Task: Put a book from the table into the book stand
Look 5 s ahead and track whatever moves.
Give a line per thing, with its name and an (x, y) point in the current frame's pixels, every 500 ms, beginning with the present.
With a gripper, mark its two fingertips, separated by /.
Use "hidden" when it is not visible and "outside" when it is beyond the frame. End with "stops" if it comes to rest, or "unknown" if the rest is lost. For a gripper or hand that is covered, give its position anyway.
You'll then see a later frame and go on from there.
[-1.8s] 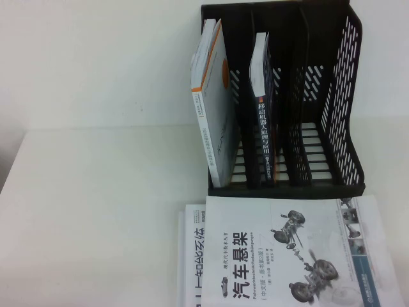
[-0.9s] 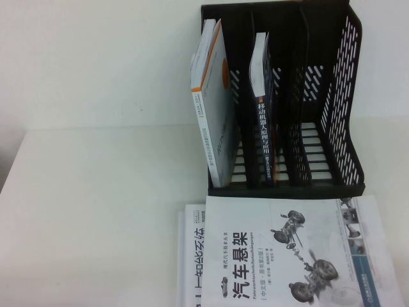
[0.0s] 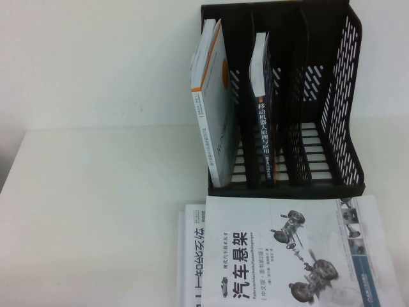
white car suspension book: (298, 262) (298, 262) (298, 262) (298, 262) (298, 262) (298, 262) (298, 262) (298, 262) (298, 262) (266, 260) (234, 260)
robot's left gripper: outside outside outside outside outside outside (35, 262)/(35, 262) (109, 261)/(109, 261) (137, 232)/(137, 232) (129, 219)/(129, 219) (116, 213)/(116, 213)
robot's right gripper: outside outside outside outside outside outside outside outside (398, 267)/(398, 267) (358, 256)/(358, 256) (323, 255)/(323, 255)

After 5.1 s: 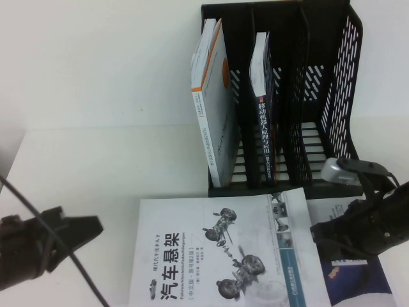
white car suspension book: (228, 260) (225, 260) (223, 260) (221, 261) (220, 261) (219, 260) (218, 258) (203, 228) (191, 121) (188, 18) (311, 28)
robot's left gripper: (105, 219)/(105, 219) (109, 267)/(125, 245) (121, 270)/(131, 241) (134, 286)/(141, 257) (158, 296)/(166, 267) (162, 284)/(165, 269) (164, 275)/(165, 268) (153, 227)/(155, 221) (135, 111)/(138, 106) outside outside
robot's right gripper: (319, 256)/(319, 256) (314, 256)/(314, 256) (314, 256)/(314, 256) (311, 257)/(311, 257) (310, 257)/(310, 257) (309, 259)/(309, 259) (309, 259)/(309, 259) (343, 221)/(343, 221) (382, 219)/(382, 219) outside outside

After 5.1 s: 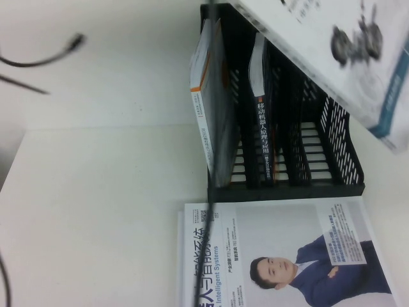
white car suspension book: (342, 35) (325, 54) (303, 69) (289, 80) (303, 79) (317, 78) (327, 79) (321, 89) (315, 98) (325, 102) (344, 99)
book with black spine: (265, 107) (265, 107) (261, 109) (257, 110) (259, 109) (261, 109) stops
robot's left gripper: outside (282, 11)/(290, 6) (275, 27)/(282, 22) (252, 48)/(260, 45) (269, 50)/(278, 47) (289, 43)/(298, 40) (312, 12)/(322, 8) (308, 45)/(317, 43) (311, 64)/(320, 62) (308, 46)/(340, 40) outside

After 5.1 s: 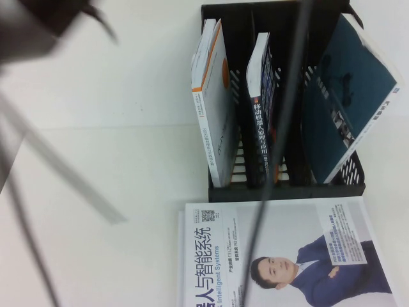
robot's left gripper: outside outside (123, 28)/(123, 28) (35, 128)/(35, 128) (32, 141)/(32, 141) (45, 135)/(45, 135) (111, 152)/(111, 152) outside outside outside outside

